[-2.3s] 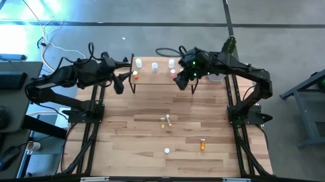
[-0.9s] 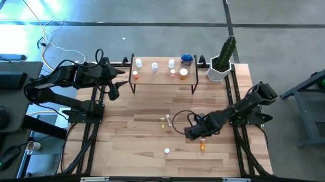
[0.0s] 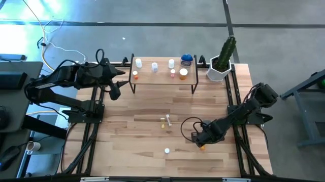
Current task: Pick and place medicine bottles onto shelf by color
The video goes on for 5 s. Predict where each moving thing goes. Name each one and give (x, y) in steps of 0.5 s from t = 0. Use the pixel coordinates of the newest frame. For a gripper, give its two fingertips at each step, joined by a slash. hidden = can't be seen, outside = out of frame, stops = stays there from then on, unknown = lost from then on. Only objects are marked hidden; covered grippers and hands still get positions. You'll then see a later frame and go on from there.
amber pill bottle with white cap: (203, 145) (203, 145) (202, 145) (194, 140) (183, 129) (171, 118) (161, 108) (156, 99) (152, 89) (152, 80) (153, 73)
robot's left gripper: (126, 74)/(129, 81) (128, 75)/(131, 82) (129, 75)/(131, 82) (127, 73)/(129, 81) (123, 70)/(126, 78) (121, 76)/(122, 85) (123, 81)/(121, 89) (116, 81)/(115, 89) (117, 75)/(115, 84) (128, 69)/(129, 76) (138, 65)/(139, 72)
robot's right gripper: (201, 140)/(207, 140) (201, 142)/(205, 142) (200, 143)/(203, 143) (188, 137)/(191, 137) (179, 126)/(181, 126) (168, 116)/(170, 115) (160, 106)/(162, 105) (155, 96)/(156, 94) (152, 87)/(152, 85) (152, 79)/(152, 77) (153, 73)/(152, 70)

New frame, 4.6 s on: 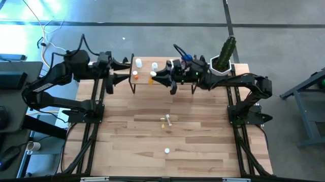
amber pill bottle with white cap: (152, 78) (153, 72) (153, 69) (153, 69) (153, 68) (154, 68) (154, 68) (153, 62) (153, 59) (158, 61) (161, 62)
robot's left gripper: (130, 67)/(131, 75) (140, 65)/(142, 71) (148, 67)/(149, 73) (153, 68)/(153, 74) (157, 68)/(157, 74) (157, 69)/(157, 72) (157, 70)/(157, 72) (156, 65)/(156, 67) (152, 57)/(154, 59) (162, 63)/(164, 65) (164, 62)/(165, 65)
robot's right gripper: (152, 77)/(152, 74) (153, 73)/(152, 70) (154, 69)/(153, 66) (154, 69)/(153, 66) (154, 69)/(153, 66) (154, 69)/(153, 66) (154, 70)/(154, 67) (159, 69)/(158, 63) (162, 56)/(163, 49) (159, 62)/(160, 54) (160, 63)/(161, 57)

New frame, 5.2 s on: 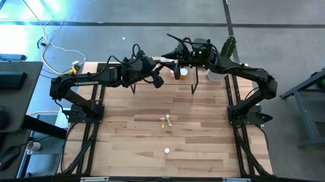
amber pill bottle with white cap: (161, 62) (161, 62) (161, 62) (162, 60) (163, 55) (160, 51) (158, 54) (157, 55) (157, 55) (154, 60) (148, 70)
robot's left gripper: (163, 61)/(165, 64) (162, 61)/(164, 64) (162, 61)/(164, 64) (160, 62)/(164, 68) (150, 59)/(155, 66) (136, 61)/(140, 68) (127, 61)/(131, 68) stops
robot's right gripper: (160, 63)/(161, 57) (161, 62)/(161, 58) (161, 62)/(161, 58) (161, 61)/(162, 58) (163, 54)/(165, 51) (159, 51)/(160, 48) (156, 55)/(158, 53) (156, 58)/(158, 56) (157, 56)/(159, 54) (153, 56)/(155, 53) (145, 72)/(146, 69)

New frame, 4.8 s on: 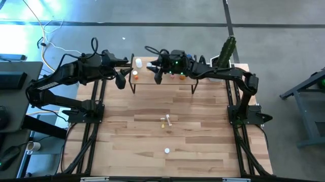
amber pill bottle with white cap: (149, 67) (146, 74) stops
robot's left gripper: (129, 62)/(133, 68) (129, 62)/(133, 68) (129, 62)/(133, 68) (129, 62)/(133, 69) (128, 63)/(132, 70) (128, 64)/(132, 71) (130, 77)/(131, 84) (133, 89)/(134, 95) (133, 94)/(134, 100) (133, 97)/(133, 103) (133, 97)/(133, 103)
robot's right gripper: (147, 67)/(148, 64) (144, 75)/(145, 72) (146, 74)/(147, 72) (146, 74)/(147, 71) (146, 75)/(148, 70) (146, 72)/(148, 67) (150, 74)/(153, 69) (155, 91)/(158, 88) (167, 113)/(171, 110) (169, 117)/(174, 115) (162, 117)/(167, 115)

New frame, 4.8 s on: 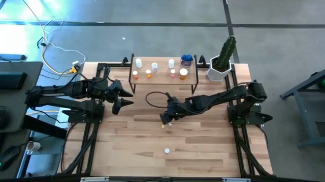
clear vial with white cap: (169, 120) (169, 120) (169, 120) hidden hidden hidden hidden (144, 92) (140, 87) stops
robot's left gripper: (133, 97)/(133, 103) (133, 97)/(133, 103) (133, 97)/(133, 103) (133, 97)/(133, 103) (133, 97)/(133, 103) (133, 97)/(134, 102) (133, 97)/(134, 102) (136, 91)/(136, 97) (139, 84)/(140, 90) (140, 82)/(142, 87) (141, 84)/(141, 86)
robot's right gripper: (162, 118)/(167, 116) (166, 117)/(171, 115) (167, 120)/(171, 118) (168, 122)/(172, 120) (171, 122)/(172, 121) (165, 119)/(166, 118) (153, 105)/(155, 104) (144, 93)/(145, 91) (140, 87)/(141, 86) stops

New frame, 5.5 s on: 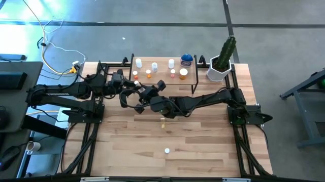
clear vial with white cap: (139, 86) (135, 89) (135, 96) (140, 100) (148, 101) (152, 98) stops
robot's left gripper: (141, 84)/(141, 86) (139, 87)/(140, 89) (138, 96)/(137, 98) (142, 100)/(141, 102) (151, 101)/(149, 102) (157, 97)/(155, 99) (156, 95)/(154, 97) stops
robot's right gripper: (137, 89)/(141, 85) (140, 92)/(144, 86) (138, 90)/(140, 82) (143, 90)/(141, 84) (151, 92)/(147, 87) (154, 94)/(149, 90) (154, 93)/(150, 90) (153, 93)/(152, 91) (152, 93)/(150, 90) (150, 92)/(148, 89) (151, 95)/(149, 92)

